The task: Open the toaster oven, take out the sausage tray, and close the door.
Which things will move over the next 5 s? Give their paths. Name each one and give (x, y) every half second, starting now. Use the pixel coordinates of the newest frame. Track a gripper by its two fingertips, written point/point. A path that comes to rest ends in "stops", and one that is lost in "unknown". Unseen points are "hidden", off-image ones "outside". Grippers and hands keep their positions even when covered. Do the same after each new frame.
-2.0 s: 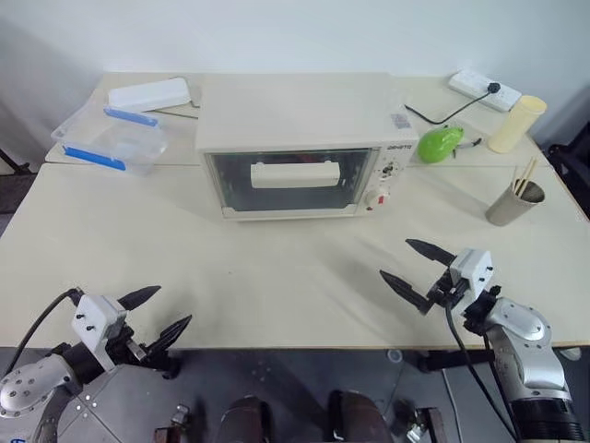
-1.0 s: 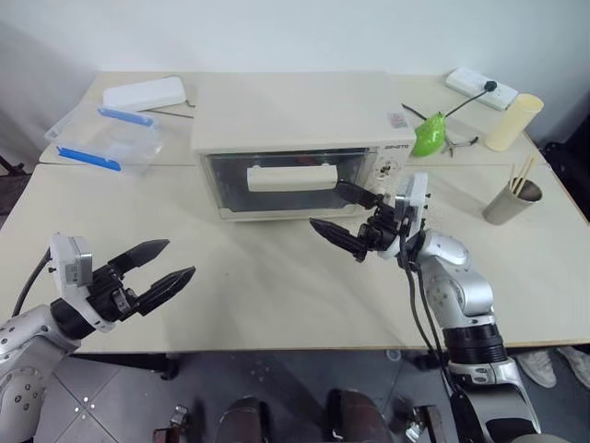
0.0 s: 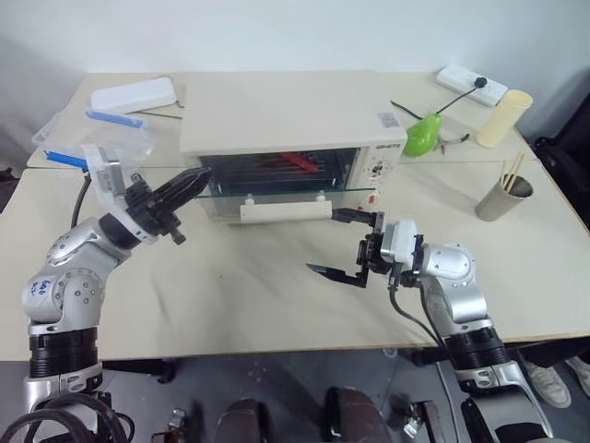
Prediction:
glass oven door with white handle: (284, 202) (292, 231) (287, 247) (287, 254) (282, 255) (279, 254) (278, 254) (280, 255) (300, 253) (301, 256) (304, 256)
ribbed metal baking tray: (279, 166) (286, 166) (280, 166) (280, 166) (275, 166) (272, 166) (270, 170) (271, 185) (295, 202) (296, 204) (301, 209)
red sausage: (298, 160) (304, 160) (299, 160) (299, 160) (293, 160) (290, 158) (290, 162) (291, 179) (317, 203) (318, 204) (324, 209)
red sausage: hidden hidden hidden hidden hidden hidden (244, 150) (243, 162) (264, 181) (265, 184) (268, 189)
left gripper: (209, 168)/(212, 171) (235, 217)/(237, 220) (236, 241)/(243, 249) (218, 245)/(242, 268) (196, 234)/(230, 259) (195, 214)/(228, 241) (190, 176)/(225, 205) (194, 169)/(228, 198) (202, 177)/(231, 204) (210, 183)/(234, 213) (221, 181)/(242, 212)
right gripper: (320, 213)/(306, 265) (364, 227)/(348, 275) (360, 191)/(337, 238) (282, 162)/(261, 207) (275, 162)/(266, 196) (274, 167)/(272, 172) (270, 174)/(270, 179) (273, 199)/(273, 204) (294, 224)/(297, 232) (296, 225)/(299, 234) (301, 231)/(305, 239)

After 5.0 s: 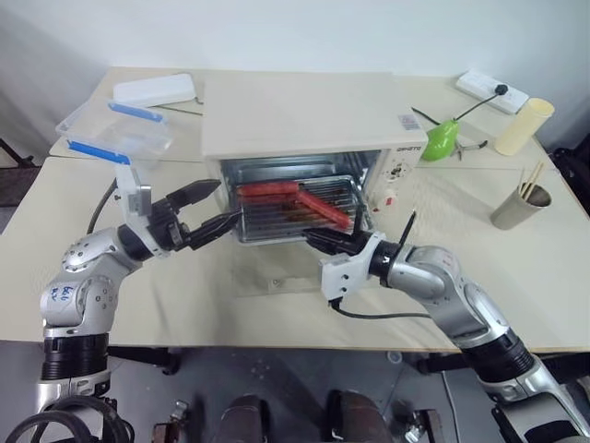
glass oven door with white handle: (304, 256) (298, 251) (298, 251) (298, 251) (298, 251) (298, 251) (298, 251) (298, 251) (299, 217) (301, 183) (296, 184)
ribbed metal baking tray: (301, 209) (307, 230) (305, 224) (302, 224) (309, 223) (264, 262) (175, 281) (116, 279) (138, 269) (170, 293) (250, 295)
red sausage: (324, 209) (330, 225) (331, 218) (326, 222) (320, 229) (274, 263) (201, 281) (122, 268) (136, 256) (186, 280) (248, 280)
red sausage: (268, 189) (270, 210) (268, 204) (264, 209) (270, 218) (224, 257) (142, 288) (85, 302) (105, 289) (135, 305) (207, 281)
left gripper: (221, 181)/(242, 212) (213, 187)/(232, 203) (219, 228)/(222, 231) (238, 231)/(238, 234) (260, 235)/(258, 240) (214, 271)/(213, 276) (138, 306)/(141, 311) (99, 317)/(101, 322) (117, 307)/(120, 312) (136, 324)/(139, 329) (203, 308)/(203, 312)
right gripper: (301, 231)/(305, 239) (315, 251)/(319, 259) (315, 246)/(320, 254) (311, 248)/(317, 257) (310, 237)/(313, 260) (349, 221)/(336, 269) (389, 244)/(381, 263) (361, 265)/(361, 268) (368, 222)/(369, 225) (376, 205)/(371, 221) (401, 230)/(389, 268)

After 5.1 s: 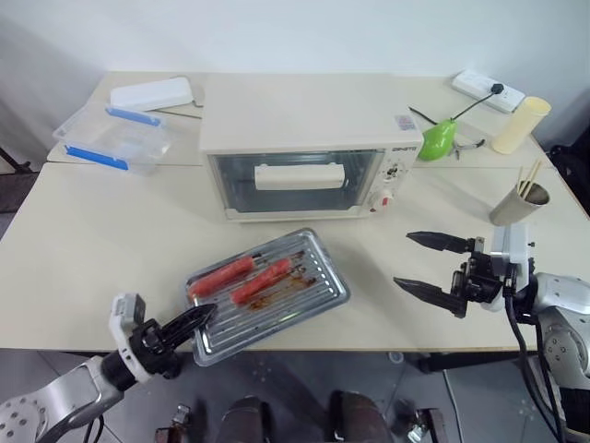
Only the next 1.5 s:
ribbed metal baking tray: (266, 295) (297, 290) (314, 287) (324, 284)
red sausage: (261, 281) (290, 272) (309, 269) (321, 266)
red sausage: (221, 277) (258, 265) (282, 261) (298, 258)
left gripper: (217, 305)/(216, 309) (248, 288)/(247, 293) (267, 277)/(265, 281) (271, 276)/(270, 280)
right gripper: (406, 235)/(393, 278) (420, 245)/(405, 288) (431, 254)/(414, 298) (439, 260)/(421, 305)

